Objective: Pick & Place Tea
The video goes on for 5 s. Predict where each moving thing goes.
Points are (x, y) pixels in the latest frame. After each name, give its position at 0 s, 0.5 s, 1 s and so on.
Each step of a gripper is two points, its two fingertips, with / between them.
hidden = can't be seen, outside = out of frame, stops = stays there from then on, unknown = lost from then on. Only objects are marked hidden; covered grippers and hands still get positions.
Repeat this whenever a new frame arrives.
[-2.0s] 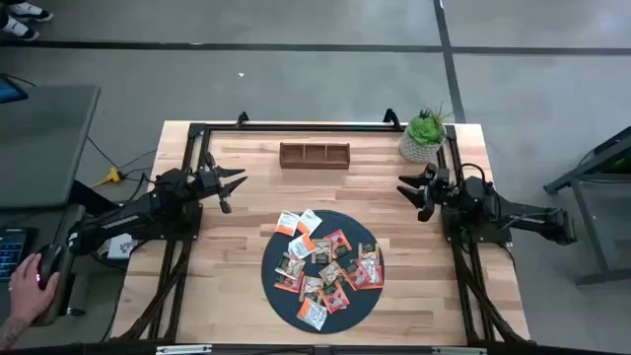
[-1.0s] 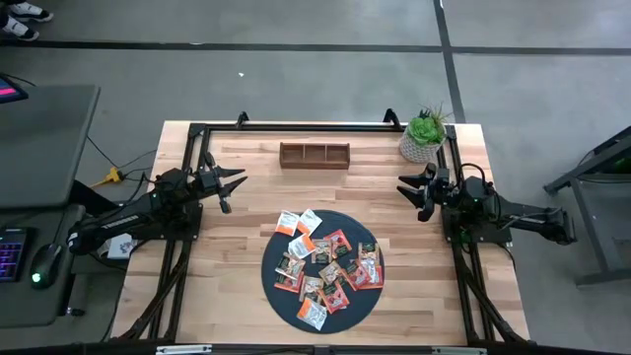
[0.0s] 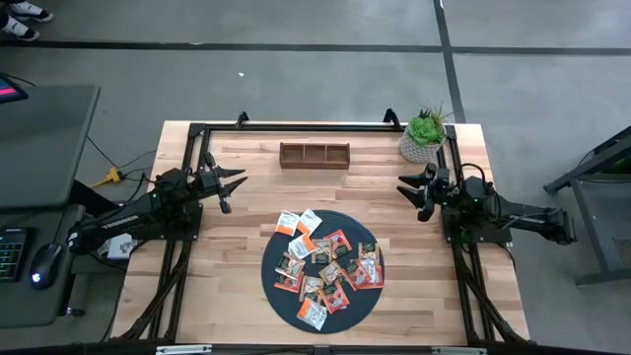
robot's left gripper: (247, 173)/(249, 179) (246, 171)/(247, 177) (254, 173)/(255, 179) (275, 180)/(277, 190) (278, 198)/(276, 211) (283, 204)/(281, 218) (285, 202)/(282, 217) (285, 205)/(283, 218) (285, 207)/(284, 214) (288, 205)/(288, 211) (294, 200)/(293, 207)

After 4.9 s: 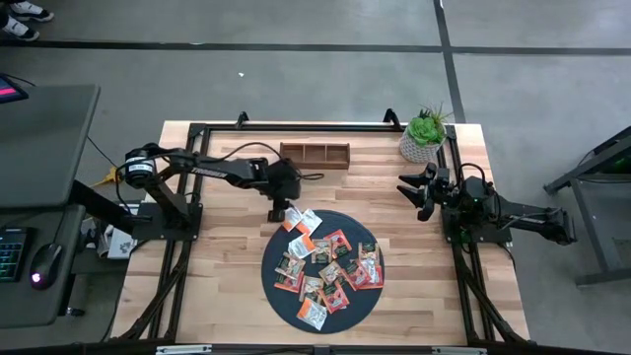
white and orange tea packet: (292, 218) (289, 219) (291, 218) (293, 218) (295, 205) (297, 188) (299, 172) (296, 160) (294, 155) stops
robot's left gripper: (295, 200)/(294, 207) (296, 202)/(291, 210) (295, 205)/(290, 214) (292, 209)/(288, 218) (291, 210)/(290, 212) (288, 201)/(288, 201) (298, 160)/(298, 160) (289, 138)/(289, 138) (285, 133)/(285, 133) (287, 135)/(287, 135) (288, 140)/(289, 141)

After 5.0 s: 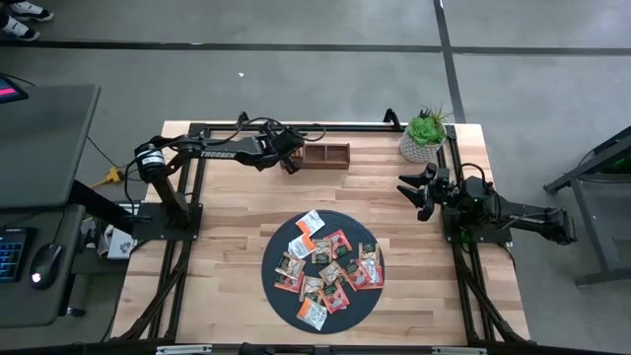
white and orange tea packet: (311, 223) (311, 223) (311, 223) (311, 223) (311, 223) (311, 223) (310, 223) (310, 222) (310, 222) (307, 203) (304, 180)
robot's left gripper: (288, 140)/(289, 141) (288, 140)/(290, 142) (294, 134)/(295, 137) (310, 159)/(311, 162) (310, 180)/(312, 191) (308, 197)/(309, 208) (310, 212)/(312, 222) (309, 210)/(312, 219) (310, 210)/(310, 213) (311, 210)/(311, 210) (313, 188)/(313, 188)

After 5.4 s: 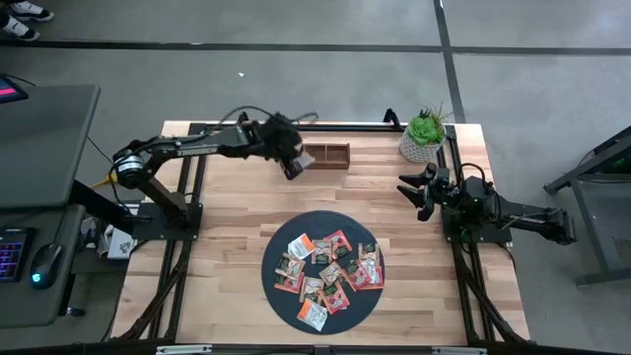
white and orange tea packet: (302, 161) (295, 155) stops
robot's left gripper: (301, 154)/(301, 154) (292, 137)/(292, 137) (287, 137)/(287, 137) (289, 142)/(289, 142) (288, 142)/(290, 144) (285, 133)/(291, 139) (285, 133)/(290, 138) (286, 143)/(289, 148) (295, 185)/(295, 187) (292, 223)/(292, 224) (294, 227)/(294, 227)

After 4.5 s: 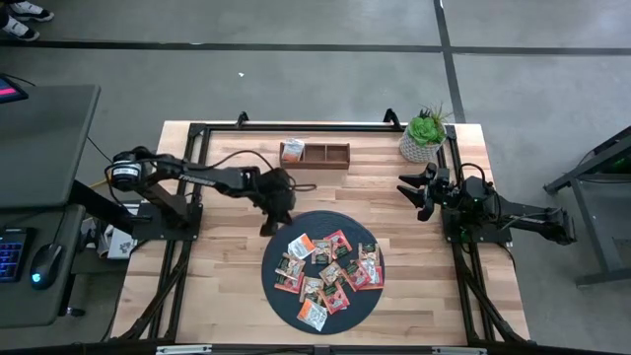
robot's left gripper: (292, 223)/(292, 224) (294, 227)/(294, 227) (297, 235)/(297, 236) (293, 251)/(293, 252) (279, 241)/(279, 241) (276, 239)/(277, 240) (273, 242)/(274, 242) (276, 243)/(276, 243) (278, 243)/(278, 244) (280, 243)/(280, 244) (280, 238)/(282, 240)
robot's right gripper: (397, 186)/(398, 177) (397, 186)/(399, 177) (401, 182)/(400, 175) (403, 182)/(402, 174) (365, 209)/(365, 198) (323, 231)/(322, 220) (315, 240)/(311, 229) (310, 250)/(306, 239) (312, 257)/(309, 246) (311, 258)/(310, 247) (307, 251)/(307, 240)

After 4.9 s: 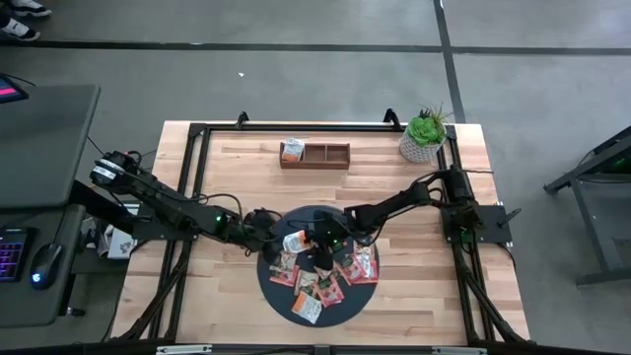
white and orange tea packet: (297, 242) (297, 240) (297, 239) (296, 238) (296, 238) (295, 236) (293, 219) (289, 180) (288, 162) (290, 158) (292, 155)
robot's left gripper: (281, 240)/(282, 241) (277, 238)/(284, 241) (286, 233)/(292, 236) (284, 236)/(290, 239) (284, 237)/(288, 239) (286, 237)/(286, 237) (288, 228)/(288, 228) (279, 185)/(279, 185) (279, 139)/(279, 139) (288, 133)/(288, 133) (291, 134)/(291, 134)
robot's right gripper: (307, 252)/(308, 241) (306, 250)/(307, 239) (306, 249)/(307, 238) (305, 247)/(306, 236) (305, 246)/(305, 236) (304, 246)/(305, 236) (306, 233)/(306, 222) (352, 210)/(352, 198) (369, 202)/(371, 190) (371, 195)/(373, 184) (371, 193)/(373, 182)

